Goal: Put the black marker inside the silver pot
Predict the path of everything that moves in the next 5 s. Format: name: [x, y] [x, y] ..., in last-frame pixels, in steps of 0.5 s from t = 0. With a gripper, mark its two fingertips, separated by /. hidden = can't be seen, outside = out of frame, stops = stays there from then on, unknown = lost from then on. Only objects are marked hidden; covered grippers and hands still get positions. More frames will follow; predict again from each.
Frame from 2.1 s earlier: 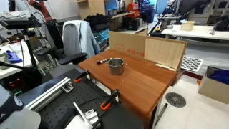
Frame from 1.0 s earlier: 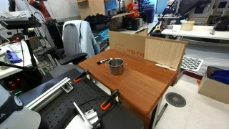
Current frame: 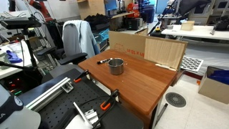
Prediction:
black marker: [104, 61] [104, 61] [104, 61] [104, 61] [104, 61] [104, 61] [104, 61] [104, 61] [105, 61] [105, 60] [106, 53]
gripper: [62, 1]/outside [77, 25]/[70, 21] [90, 42]/[84, 36] [96, 51]/[91, 45] [100, 57]/[97, 50] [104, 61]/[101, 55] [107, 62]/[104, 56] [109, 63]/[106, 59] [108, 62]/[107, 60] [108, 61]/[108, 60] [109, 53]/[109, 52]

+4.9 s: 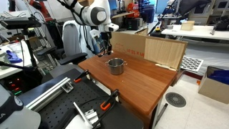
black marker: [106, 54] [106, 43] [107, 44] [109, 45] [111, 47] [116, 50] [118, 53] [119, 57] [119, 60] [118, 63] [118, 64]
gripper: [109, 55]/[108, 54] [110, 43]/[109, 42] [114, 38]/[112, 37] [114, 42]/[113, 41] [116, 46]/[115, 46] [121, 50]/[120, 50] [123, 50]/[122, 50] [122, 55]/[121, 55] [123, 57]/[122, 57] [124, 59]/[122, 58] [125, 56]/[120, 54]

